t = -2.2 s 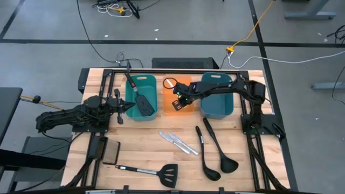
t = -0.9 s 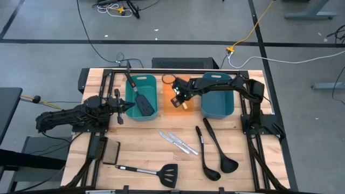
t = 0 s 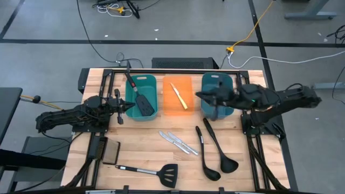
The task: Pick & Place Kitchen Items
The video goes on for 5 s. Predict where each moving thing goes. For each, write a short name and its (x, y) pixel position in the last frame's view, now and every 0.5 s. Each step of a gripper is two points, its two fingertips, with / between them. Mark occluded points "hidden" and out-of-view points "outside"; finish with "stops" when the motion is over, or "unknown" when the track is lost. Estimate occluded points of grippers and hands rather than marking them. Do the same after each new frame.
black serving spoon: (220, 149) (220, 149) (220, 149) (220, 149) (220, 149) (220, 149) (220, 149) (219, 150) (218, 150) (219, 148) (212, 143)
robot's right gripper: (197, 93)/(197, 92) (217, 100)/(217, 100) (219, 102)/(219, 102) (208, 105)/(208, 105) (210, 131)/(210, 129) (208, 142)/(214, 137) (210, 145)/(216, 141) (211, 143)/(216, 139) (211, 142)/(215, 139) (212, 141)/(214, 139) (203, 137)/(205, 135)

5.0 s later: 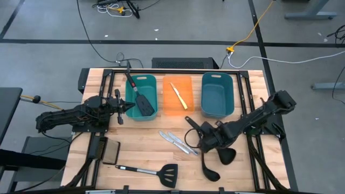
black serving spoon: (212, 143) (209, 127) (219, 117) (220, 114) (222, 94) (222, 82) (219, 84) (217, 87) (216, 89) stops
robot's right gripper: (203, 137)/(205, 135) (201, 123)/(202, 121) (216, 114)/(215, 112) (217, 116)/(217, 113) (224, 85)/(225, 83) (212, 75)/(214, 73) (206, 76)/(208, 75) (208, 81)/(210, 80) (210, 82)/(212, 81) (208, 85)/(211, 84) (206, 80)/(210, 78)

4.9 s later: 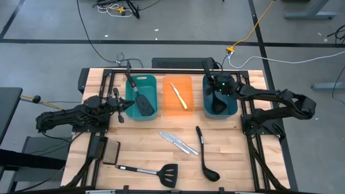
robot's left gripper: (135, 102)/(135, 103) (135, 102)/(135, 102) (135, 102)/(135, 102) (135, 102)/(135, 102) (135, 102)/(135, 103) (135, 102)/(135, 103) (135, 102)/(135, 103) (135, 102)/(135, 103) (134, 100)/(134, 101) (144, 107)/(144, 107) (149, 133)/(148, 138)
robot's right gripper: (206, 81)/(210, 80) (210, 80)/(213, 79) (209, 85)/(211, 83) (206, 88)/(211, 85) (204, 83)/(211, 77) (211, 88)/(211, 87) (214, 101)/(214, 101) (213, 108)/(213, 108) stops

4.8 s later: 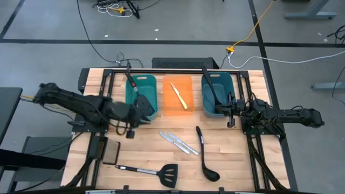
wide slotted spatula with steel shaft: (153, 173) (153, 173) (153, 173) (153, 173) (153, 173) (153, 173) (157, 172) (154, 150) (144, 130) (140, 116) (154, 79)
robot's left gripper: (150, 121)/(149, 124) (145, 145)/(142, 152) (138, 163)/(136, 172) (137, 164)/(135, 173) (135, 165)/(133, 174) (135, 166)/(134, 171) (138, 164)/(137, 167) (140, 141)/(139, 145) (134, 125)/(133, 129) (136, 117)/(136, 120) (136, 78)/(138, 81)

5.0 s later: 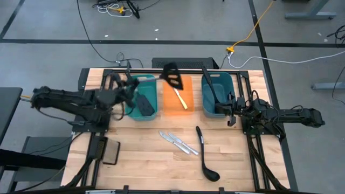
wide slotted spatula with steel shaft: (154, 79) (143, 60) (139, 72) (135, 85) (135, 94) (137, 100) (138, 101) (138, 102) (138, 102) (138, 101) (138, 97)
teal green plastic bin: (141, 97) (141, 97) (141, 97) (141, 97) (141, 101) (141, 106) (141, 106) (141, 106) (141, 106) (141, 105) (141, 101)
black spatula with red-trimmed handle: (140, 97) (140, 97) (140, 97) (140, 97) (140, 101) (139, 106) (139, 106) (139, 106) (139, 106) (139, 106) (140, 102)
robot's left gripper: (136, 78)/(138, 81) (124, 57)/(124, 60) (115, 59)/(114, 62) (115, 75)/(113, 76) (123, 83)/(122, 84) (125, 84)/(122, 86) (125, 75)/(123, 78) (135, 87)/(135, 89) (144, 119)/(143, 124) (146, 123)/(145, 132) (148, 119)/(148, 122)

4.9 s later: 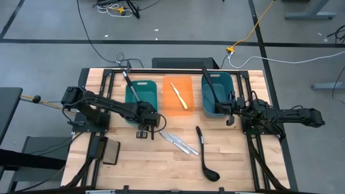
wide slotted spatula with steel shaft: (137, 99) (139, 92) stops
teal green plastic bin: (141, 103) (142, 95) stops
black spatula with red-trimmed handle: (140, 103) (140, 95) stops
silver table knife: (174, 142) (174, 142) (174, 142) (174, 142) (174, 142) (174, 142) (174, 142) (174, 142) (174, 142) (173, 145) (170, 152)
robot's left gripper: (147, 120)/(147, 125) (147, 116)/(147, 117) (146, 110)/(145, 117) (123, 90)/(124, 95) (132, 103)/(132, 103) stops
robot's right gripper: (214, 104)/(214, 104) (214, 104)/(214, 104) (214, 104)/(214, 104) (215, 104)/(215, 103) (214, 102)/(214, 102) (201, 117)/(201, 116) (191, 145)/(191, 139) (190, 152)/(191, 146) (191, 153)/(192, 147) (192, 153)/(193, 149) (192, 150)/(193, 148)

